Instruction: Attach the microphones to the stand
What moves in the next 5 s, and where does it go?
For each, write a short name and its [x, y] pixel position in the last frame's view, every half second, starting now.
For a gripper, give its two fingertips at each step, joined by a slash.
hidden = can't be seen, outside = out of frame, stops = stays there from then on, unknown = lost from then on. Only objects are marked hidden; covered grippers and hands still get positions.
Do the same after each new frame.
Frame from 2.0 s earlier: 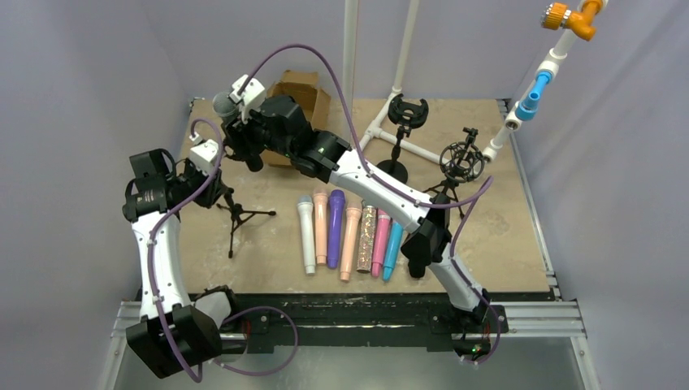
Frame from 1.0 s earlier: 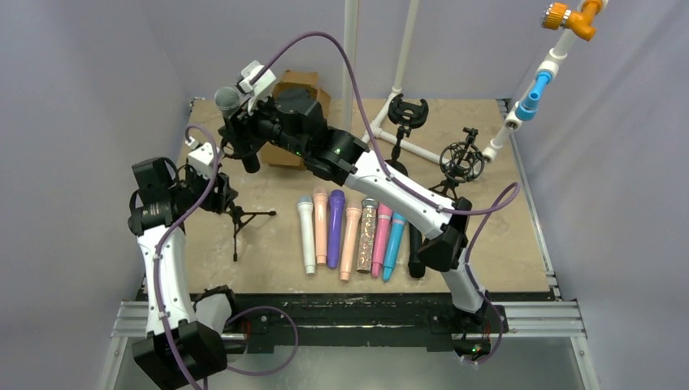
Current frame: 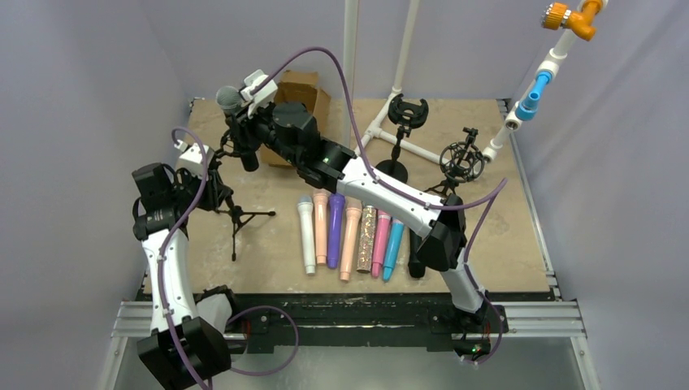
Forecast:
black microphone with grey head: [238, 129] [240, 137] [244, 137] [251, 129] [269, 114] [285, 103] stops
tall black tripod stand with shock mount: [231, 194] [231, 195] [231, 192] [243, 170] [261, 155] [275, 149] stops
robot's left gripper: [223, 186]/[228, 188] [218, 184]/[235, 189] [226, 179]/[234, 182] [242, 159]/[245, 160] [257, 145]/[260, 147] [279, 134]/[282, 137] [269, 139]/[288, 157] [251, 163]/[274, 177] [239, 169]/[264, 180] [238, 174]/[263, 185] [237, 176]/[263, 186]
robot's right gripper: [228, 119]/[239, 111] [229, 129]/[240, 120] [232, 130]/[244, 121] [236, 119]/[249, 110] [254, 101]/[267, 94] [276, 83]/[290, 78] [279, 87]/[292, 81] [270, 110]/[298, 99] [317, 101]/[347, 94] [388, 93]/[408, 94] [390, 104]/[401, 104]

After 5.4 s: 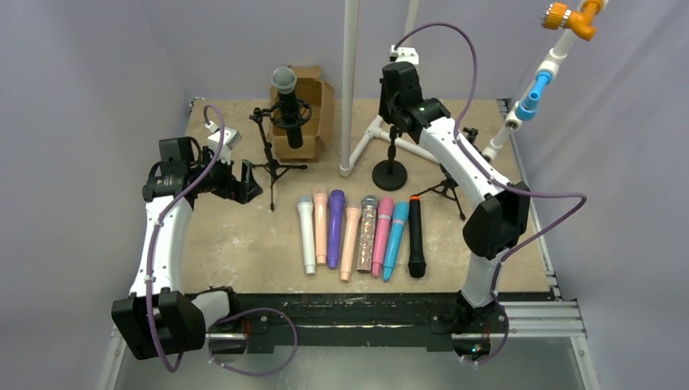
black round-base stand: [395, 142] [387, 142] [381, 142] stops
pink microphone: [381, 236] [381, 236] [381, 236] [381, 236] [381, 236] [381, 236] [381, 237] [379, 238] [375, 236] [348, 188] [308, 168]
robot's left gripper: [236, 179]/[261, 189] [236, 180]/[262, 191] [236, 180]/[262, 191] [236, 180]/[262, 191] [236, 184]/[262, 195] [233, 181]/[260, 192] [232, 180]/[260, 192] [241, 179]/[267, 191] [255, 182]/[278, 198] [288, 187]/[303, 211] [308, 185]/[317, 209]
robot's right gripper: [387, 104]/[389, 104] [377, 109]/[379, 109] [377, 110]/[379, 110] [370, 107]/[391, 107] [376, 164]/[391, 165] [382, 219]/[394, 220] [377, 222]/[388, 223] [373, 229]/[386, 229] [370, 225]/[380, 225] [341, 176]/[352, 177] [299, 160]/[311, 157]

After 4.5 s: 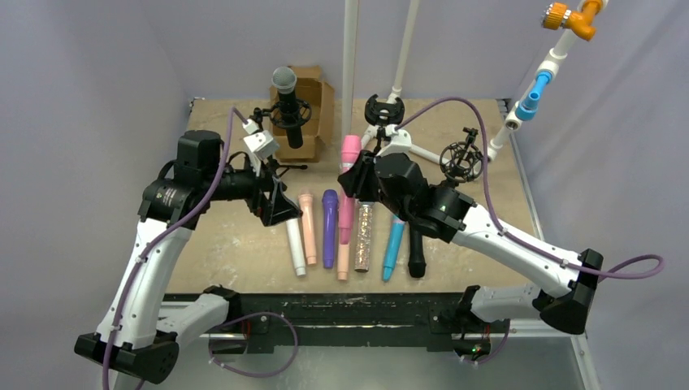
pink microphone: [348, 187] [308, 168] [307, 166] [310, 162] [374, 94] [386, 73] [385, 71] [384, 74] [384, 78] [387, 81] [387, 84]
robot's left gripper: [287, 187]/[303, 211] [308, 185]/[317, 209] [310, 195]/[313, 203] [302, 186]/[312, 211] [289, 174]/[306, 199] [283, 172]/[303, 195] [280, 171]/[301, 194] stops
robot's right gripper: [341, 177]/[353, 178] [299, 161]/[311, 157] [286, 159]/[305, 152] [292, 156]/[305, 150] [370, 76]/[386, 74] [377, 54]/[392, 52] [378, 54]/[392, 52] [375, 57]/[388, 56] [376, 63]/[389, 62] [380, 74]/[393, 73] [379, 80]/[392, 79]

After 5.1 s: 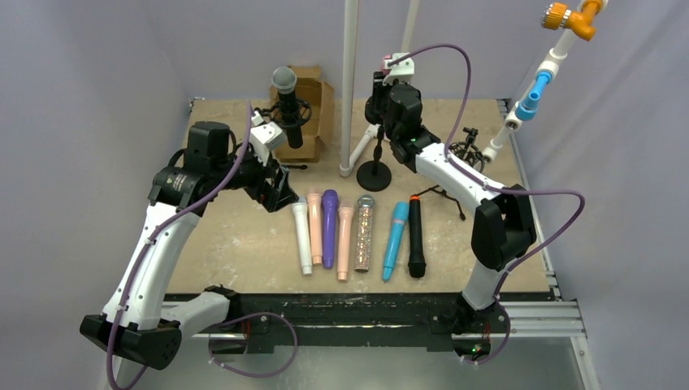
small black tripod stand with shock mount: [455, 172] [455, 172] [455, 172] [455, 172] [455, 172] [455, 172] [455, 172] [450, 170] [440, 167] [431, 164] [433, 163]
robot's right gripper: [378, 82]/[391, 81] [373, 89]/[395, 87] [379, 80]/[412, 78] [377, 100]/[412, 95] [418, 148]/[450, 150] [429, 160]/[455, 163] [433, 150]/[459, 153] [438, 153]/[462, 155] [440, 153]/[456, 154] [427, 153]/[439, 151] [417, 154]/[442, 150]

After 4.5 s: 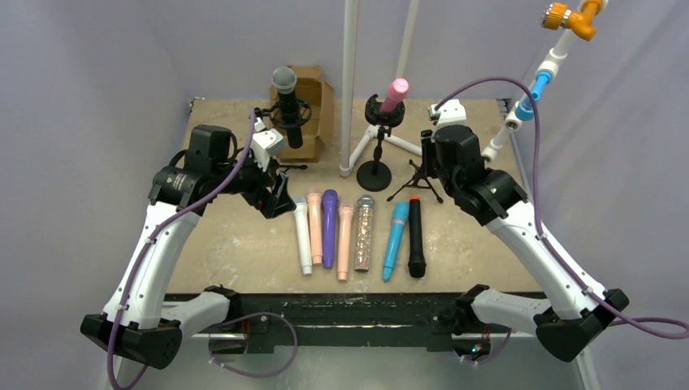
purple microphone: [329, 228] [329, 228] [329, 228] [329, 228] [329, 228] [330, 228] [330, 223] [321, 187] [297, 165] [289, 170] [294, 174]
glittery microphone: [364, 233] [364, 233] [364, 233] [364, 233] [364, 233] [365, 233] [367, 233] [372, 234] [378, 235] stops
robot's left gripper: [275, 183]/[296, 205] [274, 183]/[295, 205] [274, 183]/[295, 206] [259, 180]/[283, 198] [254, 179]/[279, 196] [255, 181]/[279, 198] [257, 184]/[280, 201] [270, 194]/[288, 209] [291, 197]/[301, 218] [294, 197]/[297, 204] [291, 200]/[294, 209]
robot's right gripper: [427, 153]/[438, 151] [417, 154]/[442, 150] [408, 135]/[442, 131] [325, 206]/[348, 196] [318, 225]/[332, 220] [323, 218]/[335, 215] [325, 222]/[335, 220] [315, 176]/[327, 176] [284, 161]/[298, 158] [277, 167]/[292, 163] [276, 164]/[287, 159]

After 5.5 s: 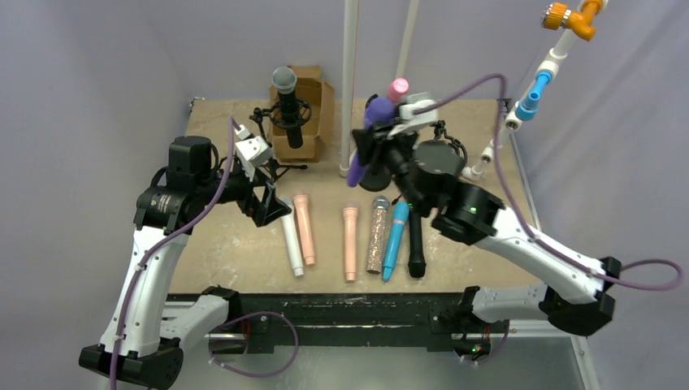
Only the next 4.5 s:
purple microphone: [368, 140] [464, 115] [463, 125] [454, 141] [445, 158] stops
robot's left gripper: [272, 181]/[291, 208] [267, 179]/[288, 202] [265, 180]/[288, 203] [263, 180]/[286, 202] [255, 177]/[282, 195] [250, 176]/[279, 192] [247, 177]/[276, 193] [246, 190]/[274, 203] [234, 183]/[263, 191] [237, 181]/[266, 189]
robot's right gripper: [355, 128]/[371, 125] [461, 98]/[479, 101] [463, 106]/[480, 110] [455, 119]/[472, 122] [436, 113]/[478, 120] [393, 152]/[430, 149] [386, 207]/[418, 205] [447, 195]/[477, 209] [463, 179]/[491, 195] [453, 170]/[482, 182]

